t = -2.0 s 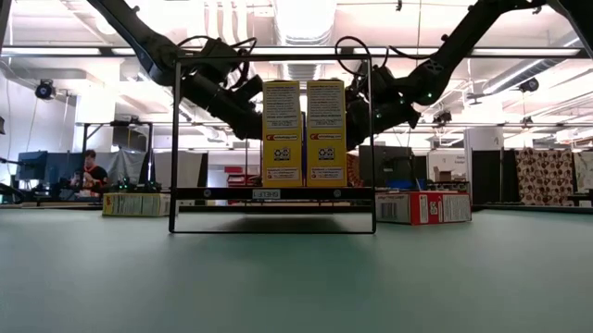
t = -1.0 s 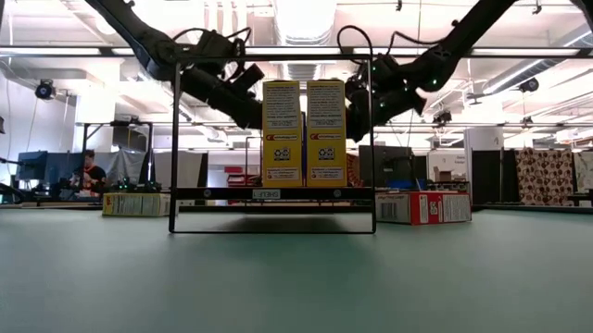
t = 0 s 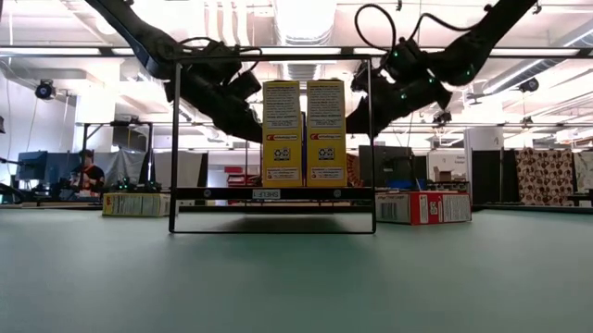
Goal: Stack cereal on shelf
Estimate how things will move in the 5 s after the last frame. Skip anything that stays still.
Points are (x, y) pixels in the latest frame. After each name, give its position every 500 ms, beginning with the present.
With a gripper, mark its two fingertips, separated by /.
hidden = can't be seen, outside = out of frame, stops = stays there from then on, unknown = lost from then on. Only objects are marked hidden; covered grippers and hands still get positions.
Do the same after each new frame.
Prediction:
robot's left gripper: (274, 144)/(274, 144) (282, 146)/(282, 146) (281, 147)/(281, 147) (279, 149)/(279, 149) (279, 151)/(279, 151) (280, 149)/(280, 149) (281, 148)/(281, 148) (279, 145)/(279, 145) (262, 144)/(262, 144) (269, 152)/(269, 152) (269, 152)/(269, 152)
robot's right gripper: (333, 129)/(333, 130) (323, 146)/(323, 147) (322, 146)/(323, 146) (329, 149)/(329, 150) (325, 142)/(325, 143) (323, 138)/(323, 138) (330, 131)/(331, 131) (333, 123)/(334, 124) (349, 119)/(349, 120) (337, 156)/(338, 156) (324, 158)/(325, 158)

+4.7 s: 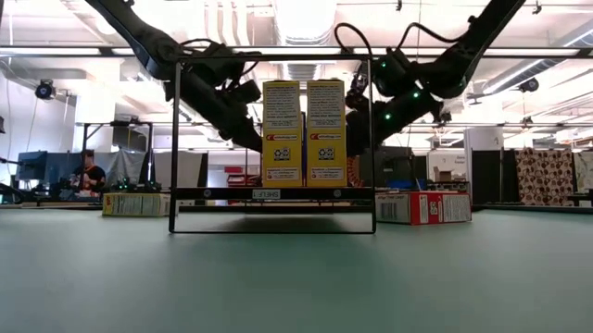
robot's left gripper: (269, 152)/(269, 152) (269, 152)/(269, 152) (272, 148)/(272, 148) (275, 146)/(275, 146) (274, 148)/(274, 148) (275, 146)/(275, 146) (278, 142)/(278, 142) (272, 146)/(272, 146) (270, 143)/(270, 143) (247, 127)/(247, 127) (190, 148)/(190, 148)
robot's right gripper: (328, 158)/(328, 158) (325, 158)/(325, 158) (323, 151)/(323, 152) (324, 153)/(325, 153) (331, 141)/(332, 141) (340, 129)/(341, 130) (340, 128)/(340, 129) (344, 139)/(345, 140) (333, 129)/(334, 130) (345, 125)/(345, 126) (347, 105)/(347, 106)

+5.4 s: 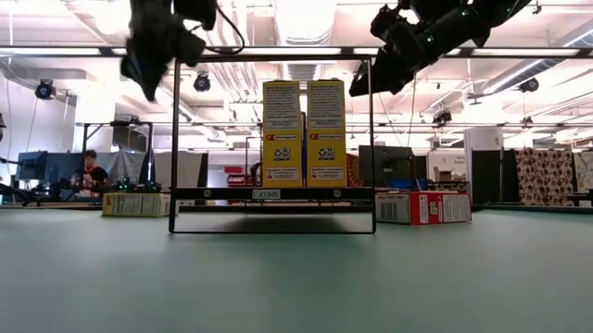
blue Frosted Flakes box: hidden hidden hidden hidden hidden hidden hidden (9, 54) (65, 45) (113, 57) (152, 77)
robot's left gripper: (153, 104)/(153, 104) (69, 50)/(69, 48) outside outside outside outside outside outside (79, 6)/outside (120, 25)/(115, 15) (174, 51)/(165, 52)
robot's right gripper: (349, 93)/(349, 94) (350, 95)/(350, 95) (348, 92)/(348, 92) (344, 85)/(344, 85) (344, 84)/(344, 85) (344, 84)/(344, 85) (344, 84)/(344, 85) (346, 87)/(345, 88) (350, 95)/(350, 95) (361, 108)/(361, 109) (361, 108)/(361, 109)

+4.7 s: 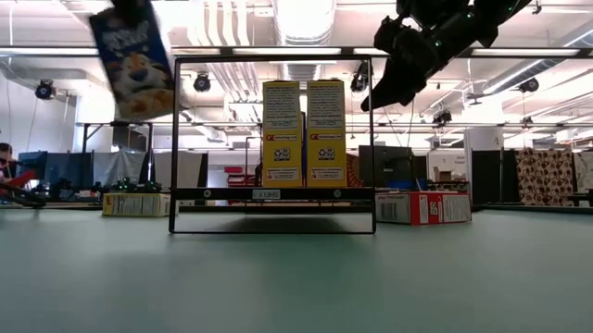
blue Frosted Flakes box: (132, 62) (164, 86) (196, 111) (228, 135) (233, 147) (240, 151) stops
robot's left gripper: (141, 36)/(133, 29) (182, 61)/(173, 63) (214, 94)/(203, 95) (232, 109)/(219, 110) (237, 124)/(224, 125) (246, 123)/(223, 126) (245, 93)/(225, 95) (208, 92)/(200, 90) (215, 133)/(215, 133) (222, 149)/(222, 149) (236, 151)/(236, 151)

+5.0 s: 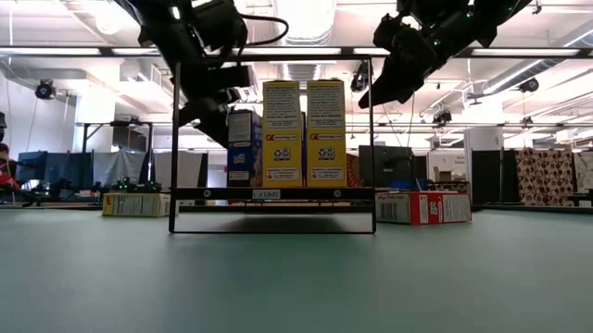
blue Frosted Flakes box: (245, 152) (248, 152) (251, 152) (255, 152) stops
red Froot Loops box: (423, 207) (423, 207) (423, 207) (423, 207) (423, 207) (423, 207) (423, 207) (423, 207) (425, 208) (444, 210) (463, 214)
robot's left gripper: (236, 151)/(236, 151) (225, 157)/(225, 157) (239, 150)/(239, 150) (224, 157)/(224, 157) (241, 149)/(241, 149) (230, 141)/(230, 141) (234, 101)/(234, 101) (230, 91)/(230, 91) (231, 94)/(231, 94) (242, 59)/(242, 59) (235, 8)/(235, 8)
robot's right gripper: (359, 105)/(359, 105) (359, 104)/(358, 105) (359, 104)/(358, 105) (359, 104)/(358, 105) (359, 104)/(358, 105) (368, 115)/(368, 116) (423, 160)/(425, 161) (431, 177)/(443, 182) (420, 197)/(437, 207) (442, 204)/(449, 218) (452, 188)/(461, 210)

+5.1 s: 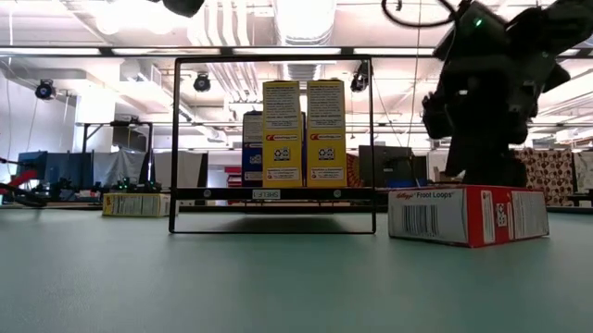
red Froot Loops box: (467, 215) (472, 216) (472, 216) (455, 218) (438, 220) (422, 221) (403, 221) (387, 221) (386, 219) (379, 207) (374, 200)
robot's left gripper: outside outside outside (406, 58)/(406, 58) (397, 123)/(397, 123) (375, 162)/(375, 162) (353, 179)/(353, 179) (307, 133)/(307, 133) (315, 149)/(315, 149) (305, 177)/(305, 177) (285, 183)/(285, 183)
robot's right gripper: (451, 181)/(461, 205) (478, 100)/(482, 139) (524, 123)/(527, 159) (514, 179)/(522, 199) (481, 161)/(480, 195) (489, 126)/(498, 166) (492, 138)/(507, 181) (463, 146)/(486, 201) (456, 136)/(478, 192) (459, 135)/(486, 195) (431, 116)/(460, 182)

